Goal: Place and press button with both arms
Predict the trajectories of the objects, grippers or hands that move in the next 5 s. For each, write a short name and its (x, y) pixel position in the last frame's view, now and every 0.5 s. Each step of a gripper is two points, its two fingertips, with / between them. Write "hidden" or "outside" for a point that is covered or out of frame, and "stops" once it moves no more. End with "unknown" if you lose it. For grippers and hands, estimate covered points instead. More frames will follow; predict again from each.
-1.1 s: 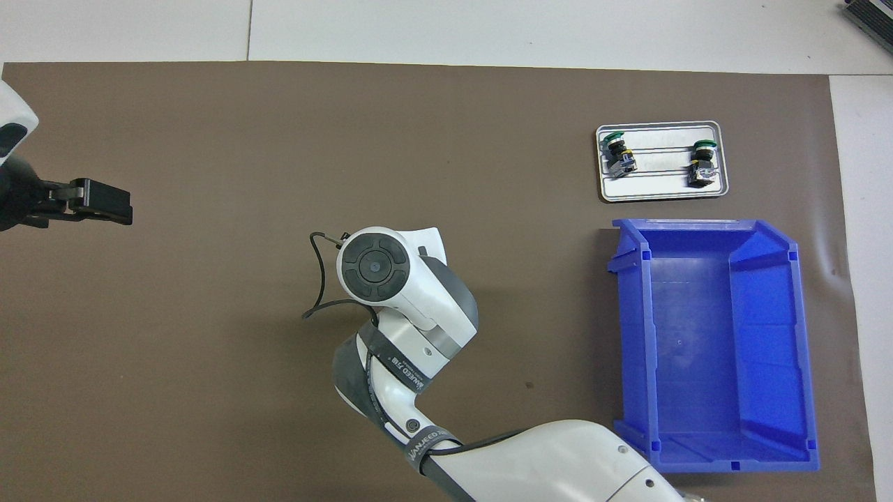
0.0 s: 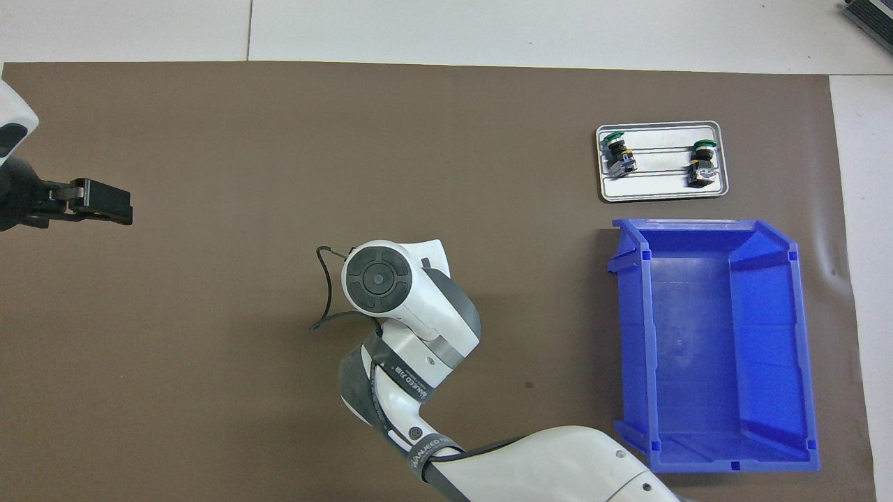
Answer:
robot's right gripper: (404, 284)/(384, 272) (445, 243)/(424, 231) (623, 191)/(596, 184) (727, 225)/(700, 223) (712, 268)/(687, 266) (702, 283)/(677, 279) (718, 274)/(669, 267) (765, 236)/(708, 227) (867, 231)/(794, 219) (875, 241)/(800, 229) (873, 237)/(798, 226)

